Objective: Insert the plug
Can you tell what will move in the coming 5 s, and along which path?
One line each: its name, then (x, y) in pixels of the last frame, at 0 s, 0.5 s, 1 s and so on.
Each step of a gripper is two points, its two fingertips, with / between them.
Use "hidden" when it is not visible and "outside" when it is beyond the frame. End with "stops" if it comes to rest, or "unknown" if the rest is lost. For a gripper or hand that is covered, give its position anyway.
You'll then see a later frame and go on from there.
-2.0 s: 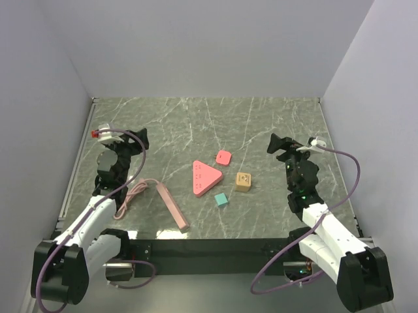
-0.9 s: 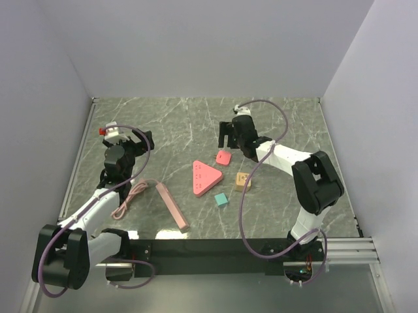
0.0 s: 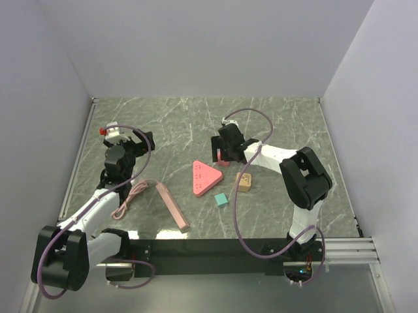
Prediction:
pink square plug: (223, 158) (223, 158) (220, 151) (207, 154) (204, 152) (204, 150) (204, 150) (203, 151) (205, 154) (208, 158) (213, 153)
robot's left gripper: (131, 138)/(150, 132) (130, 137)/(149, 132) (149, 134)/(168, 133) (177, 136)/(189, 140) (189, 139)/(198, 144) (199, 147)/(204, 150) (205, 149)/(206, 150) (201, 149)/(201, 151) (203, 151)/(203, 153) (207, 155)/(207, 157) (206, 155)/(207, 157)
robot's right gripper: (215, 157)/(233, 155) (217, 160)/(232, 158) (219, 159)/(232, 156) (203, 160)/(215, 151) (198, 161)/(209, 150) (199, 159)/(210, 148) (199, 161)/(214, 147) (215, 153)/(228, 138) (207, 164)/(212, 149) (207, 161)/(208, 155) (208, 158)/(208, 156)

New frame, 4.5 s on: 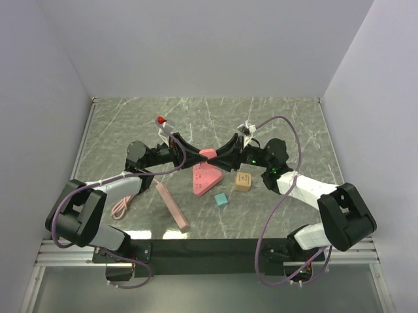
pink square plug: (208, 158) (213, 153) (217, 149) (222, 144) (209, 147) (205, 155) (210, 158) stops
pink triangular power strip: (205, 177) (205, 177) (205, 177) (205, 177) (205, 177) (206, 177) (210, 176) (213, 175) (215, 174) stops
robot's left gripper: (207, 155)/(207, 157) (206, 155)/(207, 157) (201, 145)/(208, 157) (177, 142)/(187, 145) (180, 171)/(186, 171) (188, 181)/(193, 182) (200, 178)/(204, 179) (203, 179)/(208, 180) stops
robot's right gripper: (207, 160)/(208, 155) (208, 158)/(208, 156) (212, 150)/(214, 148) (221, 142)/(224, 141) (209, 146)/(213, 145) (204, 157)/(208, 156) (209, 162)/(213, 161) (210, 160)/(213, 159) stops

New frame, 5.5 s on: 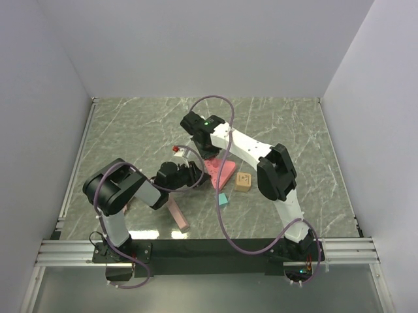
pink square plug: (210, 156) (211, 156) (213, 156) (214, 156) (216, 153) (221, 151) (225, 143) (216, 157) (213, 168) (212, 171) (212, 173)
pink triangular power strip: (219, 171) (221, 170) (223, 168) (224, 167) (227, 163) stops
robot's left gripper: (208, 175)/(211, 176) (210, 174)/(213, 175) (213, 172)/(214, 172) (210, 172)/(218, 173) (216, 168)/(221, 168) (218, 165)/(223, 165) (204, 172)/(215, 175) (203, 163)/(209, 176) (203, 166)/(206, 181) (210, 174)/(211, 186) (211, 174)/(212, 180)
robot's right gripper: (210, 159)/(214, 157) (207, 160)/(210, 158) (211, 157)/(215, 156) (212, 157)/(215, 155) (211, 156)/(215, 154) (219, 153)/(222, 152) (224, 144)/(227, 143) (213, 156)/(216, 154) (212, 169)/(213, 167) (211, 172)/(212, 170) (211, 174)/(212, 172)

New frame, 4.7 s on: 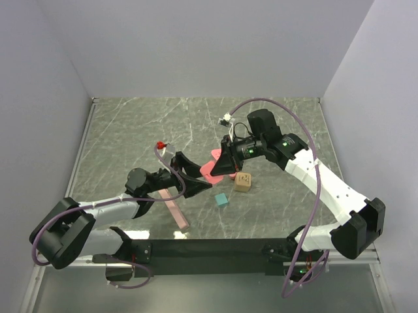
pink square plug: (212, 172) (213, 173) (212, 170) (216, 162) (222, 154) (228, 145) (225, 145) stops
robot's left gripper: (211, 172)/(212, 184) (212, 175)/(212, 179) (213, 170)/(214, 178) (200, 155)/(209, 164) (199, 142)/(214, 144) (201, 148)/(216, 149) (200, 147)/(216, 149) (198, 149)/(213, 151) stops
robot's right gripper: (211, 173)/(212, 171) (211, 174)/(212, 172) (211, 172)/(213, 169) (224, 151)/(227, 149) (232, 157)/(235, 156) (226, 148)/(230, 147) (222, 149)/(225, 148) stops

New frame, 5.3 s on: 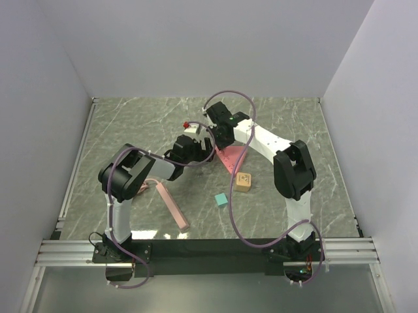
pink square plug: (223, 145) (225, 144) (229, 141) (234, 139) (240, 137) (243, 137) (244, 139) (229, 137) (218, 145) (209, 158) (208, 157)
pink triangular power strip: (232, 157) (233, 156) (236, 153) (241, 151) (246, 150) (249, 151) (251, 153) stops
robot's left gripper: (200, 149)/(215, 151) (200, 149)/(215, 151) (200, 149)/(215, 151) (201, 151)/(216, 154) (201, 152)/(216, 155) (201, 153)/(217, 157) (203, 150)/(219, 155) (198, 149)/(212, 157) (200, 147)/(206, 164) (202, 149)/(206, 164) (209, 157)/(210, 162)
robot's right gripper: (221, 148)/(225, 146) (223, 146)/(226, 145) (227, 143)/(231, 142) (234, 140)/(237, 139) (238, 139)/(241, 138) (241, 138)/(245, 137) (242, 141)/(245, 141) (231, 134)/(235, 133) (217, 148)/(217, 146) (208, 159)/(208, 156) (207, 158)/(207, 155)

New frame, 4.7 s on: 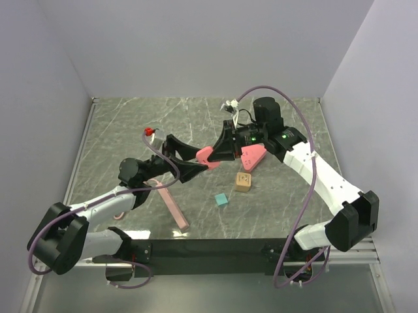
pink square plug: (208, 158) (208, 156) (209, 153) (209, 149) (209, 147) (209, 148) (209, 149) (211, 148) (213, 150) (213, 156) (212, 156)
robot's left gripper: (205, 152)/(208, 165) (209, 157)/(210, 162) (210, 155)/(212, 158) (206, 151)/(210, 162) (199, 152)/(203, 162) (201, 153)/(203, 158) (204, 155)/(205, 156) (200, 149)/(205, 161) (162, 164)/(178, 163) (150, 193)/(169, 184) (161, 196)/(173, 190)
robot's right gripper: (207, 159)/(207, 156) (207, 157)/(207, 155) (208, 154)/(209, 151) (207, 150)/(208, 147) (208, 147)/(210, 144) (208, 148)/(209, 145) (208, 149)/(209, 147) (208, 146)/(209, 144) (212, 149)/(214, 147) (213, 155)/(214, 153) (212, 156)/(213, 153)

